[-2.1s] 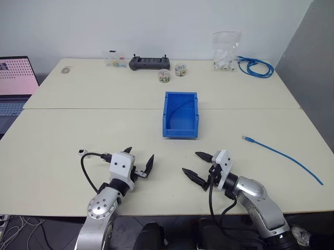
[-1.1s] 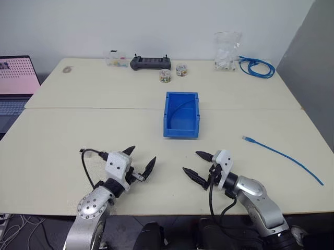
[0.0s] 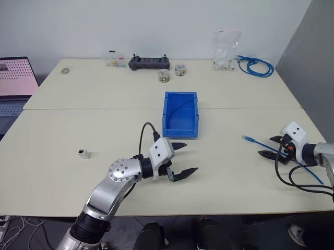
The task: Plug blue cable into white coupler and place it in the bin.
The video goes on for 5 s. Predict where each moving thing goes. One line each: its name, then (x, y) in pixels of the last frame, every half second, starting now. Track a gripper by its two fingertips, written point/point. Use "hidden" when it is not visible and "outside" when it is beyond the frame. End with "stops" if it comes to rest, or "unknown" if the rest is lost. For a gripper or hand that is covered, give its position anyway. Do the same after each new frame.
short blue ethernet cable: (284, 156) (284, 156) (271, 166) (230, 169) (199, 169) (199, 169) (200, 169) (201, 168) (216, 151) (230, 135) (244, 119)
left gripper: (187, 145)/(198, 168) (190, 149)/(200, 173) (174, 158)/(181, 182) (147, 164)/(154, 189) (134, 165)/(140, 189) (147, 162)/(151, 184) (159, 161)/(161, 179) (163, 164)/(165, 174) (178, 156)/(178, 161) (184, 150)/(184, 154) (189, 143)/(190, 147)
right gripper: (269, 139)/(258, 152) (265, 144)/(262, 147) (250, 153)/(248, 155) (208, 162)/(207, 166) (176, 165)/(177, 173) (187, 164)/(186, 180) (196, 163)/(193, 186) (197, 163)/(194, 188) (197, 161)/(194, 186) (195, 149)/(191, 167) (193, 137)/(188, 148)

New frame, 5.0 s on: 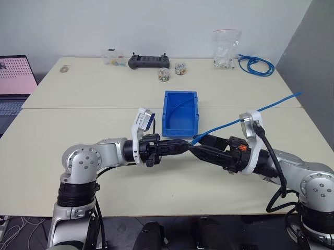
short blue ethernet cable: (244, 119) (244, 118) (244, 117) (243, 114) (238, 112) (230, 114) (228, 115) (228, 115) (231, 118) (237, 127) (226, 128)
white coupler: hidden hidden hidden hidden (85, 154) (85, 154) (85, 154) (85, 153) (100, 156) (151, 168) (165, 169)
left gripper: (189, 143)/(190, 147) (190, 144)/(191, 149) (189, 145)/(191, 150) (168, 147)/(177, 158) (120, 155)/(139, 165) (75, 168)/(99, 170) (77, 152)/(98, 157) (84, 150)/(97, 153) (101, 153)/(108, 157) (153, 166)/(157, 174) (166, 165)/(170, 176)
right gripper: (193, 137)/(188, 148) (190, 137)/(189, 144) (188, 139)/(187, 143) (188, 136)/(187, 139) (186, 135)/(184, 139) (181, 138)/(179, 141) (180, 139)/(178, 143) (180, 141)/(179, 144) (183, 144)/(182, 148) (190, 154)/(189, 158) (182, 156)/(180, 160)

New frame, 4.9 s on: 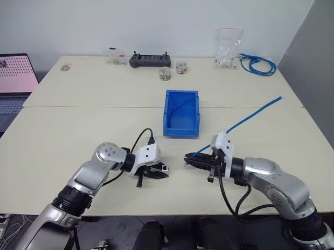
short blue ethernet cable: (232, 128) (202, 127) (197, 128) (193, 129) (193, 128) (195, 129) (191, 130) (187, 132) (194, 127) (228, 77) (206, 74)
white coupler: (164, 169) (168, 169) (168, 169) (168, 170) (168, 170) (168, 171) (167, 172) (167, 173) (169, 169) (176, 119) (175, 115)
left gripper: (165, 165)/(169, 176) (168, 165)/(172, 176) (168, 165)/(171, 176) (168, 166)/(171, 176) (168, 166)/(171, 177) (168, 167)/(171, 177) (167, 168)/(171, 178) (167, 169)/(170, 179) (165, 164)/(167, 176) (153, 132)/(164, 149) (150, 117)/(163, 136)
right gripper: (185, 155)/(184, 159) (168, 158)/(166, 163) (166, 158)/(165, 164) (165, 159)/(163, 165) (166, 160)/(165, 166) (167, 160)/(166, 166) (166, 162)/(165, 168) (165, 164)/(164, 171) (168, 159)/(167, 164) (179, 106)/(178, 110) (198, 93)/(193, 99)

